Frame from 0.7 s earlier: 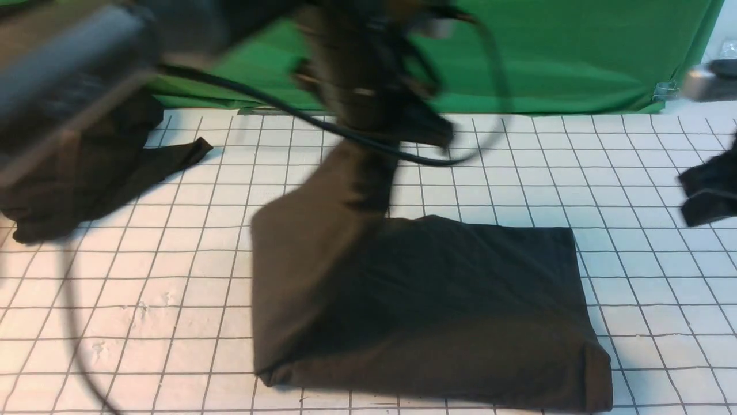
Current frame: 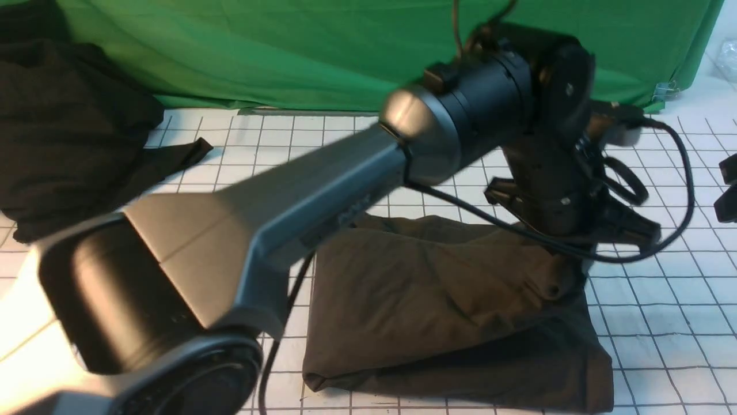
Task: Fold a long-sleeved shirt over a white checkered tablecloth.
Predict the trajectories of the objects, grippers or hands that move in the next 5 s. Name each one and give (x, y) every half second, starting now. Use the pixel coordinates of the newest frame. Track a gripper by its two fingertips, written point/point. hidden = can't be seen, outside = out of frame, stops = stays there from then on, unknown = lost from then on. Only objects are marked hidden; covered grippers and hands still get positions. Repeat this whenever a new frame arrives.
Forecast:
dark long-sleeved shirt: (455, 314) (457, 314) (459, 314) (459, 314) (459, 314) (459, 314) (459, 314) (457, 314) (406, 305) (339, 292) (339, 292)
robot's left gripper: (588, 260)/(595, 262) (611, 255)/(674, 270) (547, 147)/(551, 148) (458, 317)/(458, 317) (432, 375)/(432, 375) (306, 221)/(306, 221) (311, 240)/(356, 238) (348, 254)/(369, 253) (254, 232)/(260, 232) (209, 223)/(239, 220) (142, 122)/(143, 122)
robot's right gripper: (723, 208)/(734, 209) (715, 218)/(726, 220) (703, 194)/(714, 194) (599, 278)/(600, 278) (573, 357)/(574, 356) (630, 309)/(632, 309) (678, 282)/(679, 282) (677, 270)/(679, 270) (677, 273)/(679, 272) (695, 224)/(697, 224) outside

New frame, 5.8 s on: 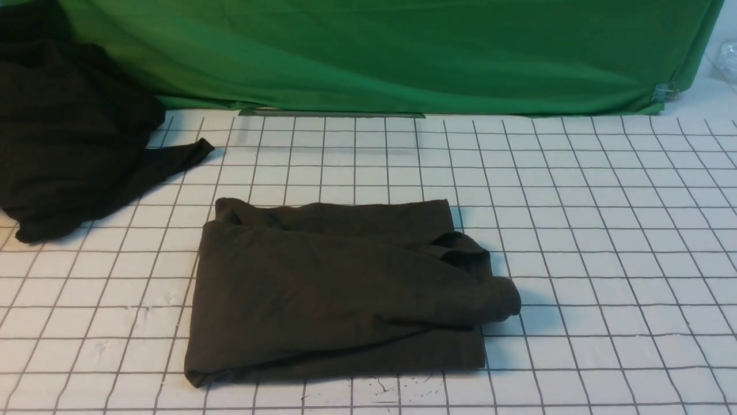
robot's left gripper: outside outside outside (8, 381)/(9, 381) stops

